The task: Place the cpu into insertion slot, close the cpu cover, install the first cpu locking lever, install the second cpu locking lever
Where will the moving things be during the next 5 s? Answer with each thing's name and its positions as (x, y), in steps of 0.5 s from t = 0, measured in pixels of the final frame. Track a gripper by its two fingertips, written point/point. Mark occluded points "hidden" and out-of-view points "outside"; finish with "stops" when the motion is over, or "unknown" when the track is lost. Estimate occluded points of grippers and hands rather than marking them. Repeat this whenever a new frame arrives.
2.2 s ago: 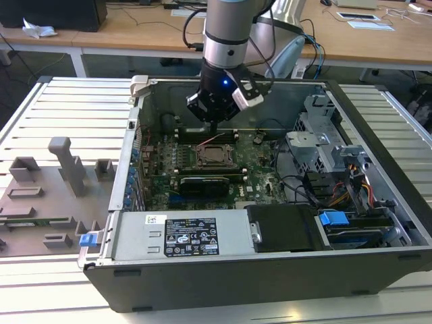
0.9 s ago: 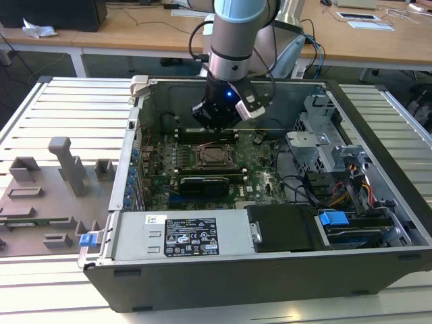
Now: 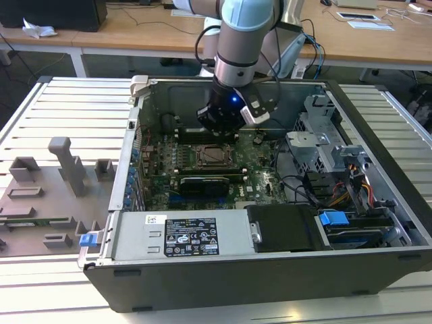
gripper: (220, 143)/(220, 143) (221, 144)/(221, 144) (221, 144)/(221, 144) (221, 142)/(221, 142) (222, 147)/(221, 147) (222, 152)/(222, 152) (223, 154)/(222, 154) (223, 150)/(223, 150) (224, 145)/(223, 145) (224, 142)/(224, 142) (224, 138)/(224, 138)

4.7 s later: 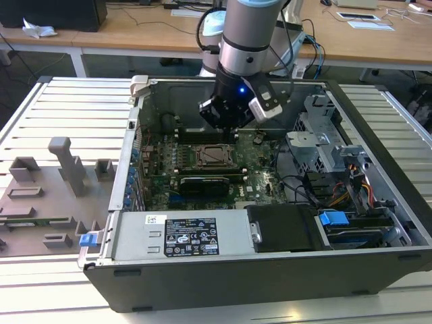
gripper: (224, 141)/(224, 141) (225, 135)/(225, 135) (225, 131)/(225, 131) (225, 131)/(225, 131) (225, 131)/(225, 131) (226, 133)/(225, 133) (226, 137)/(226, 137) (226, 140)/(226, 140) (226, 143)/(226, 143) (225, 150)/(225, 150) (220, 156)/(220, 156)

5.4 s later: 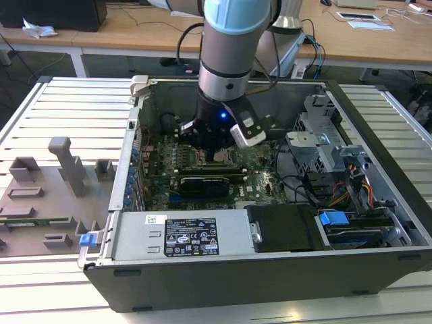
gripper: (211, 159)/(210, 159) (205, 163)/(205, 163) (203, 166)/(202, 166) (197, 169)/(197, 169) (196, 169)/(196, 169) (196, 168)/(195, 168) (196, 168)/(196, 168) (196, 164)/(196, 164) (203, 163)/(203, 163) (212, 163)/(212, 163) (214, 160)/(214, 160)

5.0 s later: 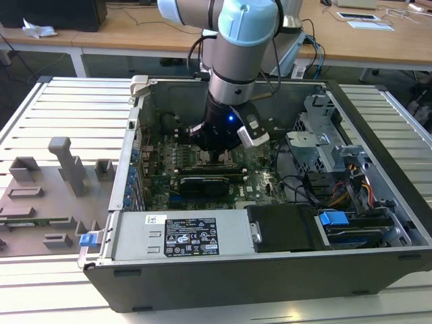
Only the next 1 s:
gripper: (214, 160)/(214, 160) (215, 151)/(215, 151) (216, 144)/(216, 144)

